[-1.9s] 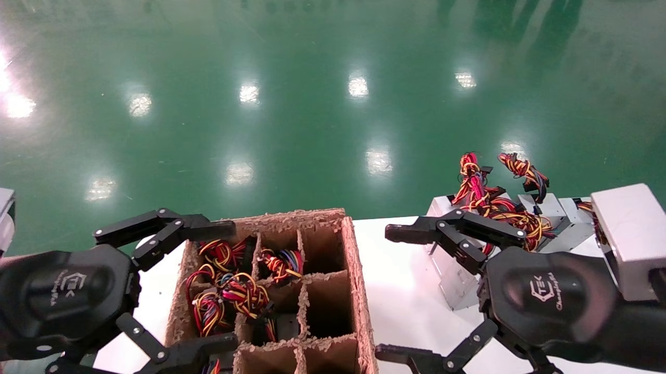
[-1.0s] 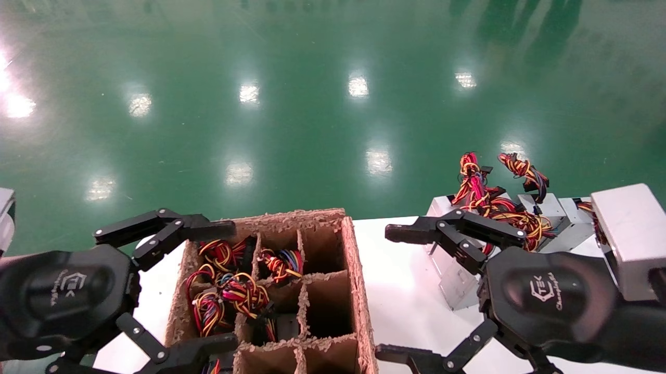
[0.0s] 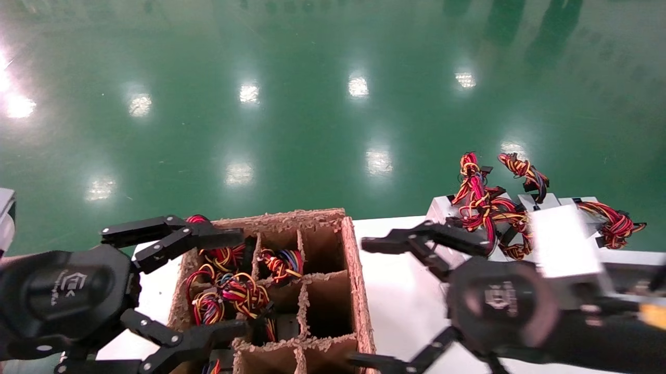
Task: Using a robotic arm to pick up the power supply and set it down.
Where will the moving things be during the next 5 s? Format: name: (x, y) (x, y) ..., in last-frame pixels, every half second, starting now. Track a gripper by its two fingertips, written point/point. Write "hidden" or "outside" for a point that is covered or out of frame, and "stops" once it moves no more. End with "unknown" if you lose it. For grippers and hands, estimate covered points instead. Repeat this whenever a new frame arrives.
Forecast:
grey power supply with coloured cables: (274, 319) (274, 319) (274, 319) (274, 319) (274, 319) (275, 316) (279, 303) (283, 289) (324, 161) (457, 108) (603, 142)
robot's left gripper: (242, 332)/(240, 240) (252, 307)/(251, 256) (256, 287)/(255, 273) stops
robot's right gripper: (363, 358)/(370, 272) (279, 357)/(296, 285) (243, 358)/(264, 293) (237, 354)/(254, 301) (239, 329)/(248, 303) (246, 317)/(250, 308) (261, 300)/(264, 293) (265, 224)/(269, 218) (313, 44)/(318, 42) outside outside

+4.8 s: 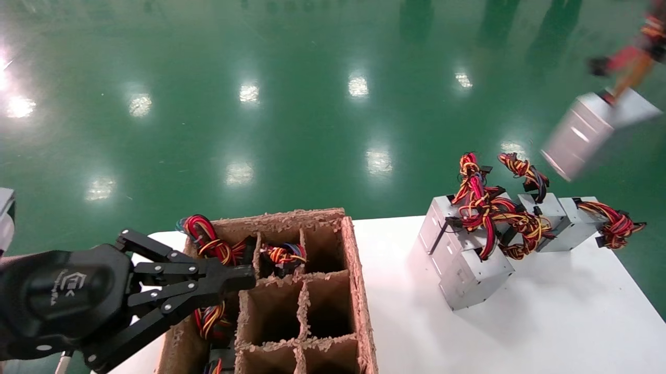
grey power supply with coloured cables: (601, 127) (605, 164) (608, 201) (599, 228) (581, 247) (564, 267) (544, 271) (522, 266) (516, 265) stops
robot's right gripper: (635, 35)/(642, 35) outside outside outside outside (646, 210)/(651, 210) (570, 217)/(574, 216) (553, 213)/(558, 212) (535, 209)/(540, 209) (521, 195)/(530, 194) (498, 154)/(521, 150)

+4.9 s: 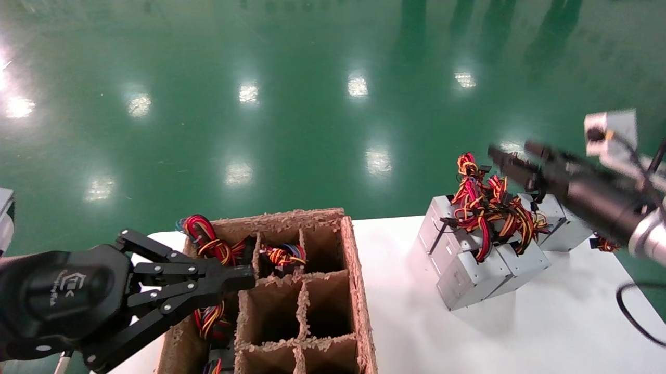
robot's left gripper: (256, 283)/(256, 277) (256, 283)/(256, 277) (256, 283)/(256, 276) (255, 296)/(253, 265) (247, 321)/(245, 246) (237, 339)/(236, 235) stops
robot's right gripper: (504, 159)/(524, 156) (470, 174)/(501, 164) (434, 212)/(464, 190) (406, 253)/(428, 214) (398, 324)/(406, 247) (407, 371)/(406, 267) (405, 361)/(405, 263) stops

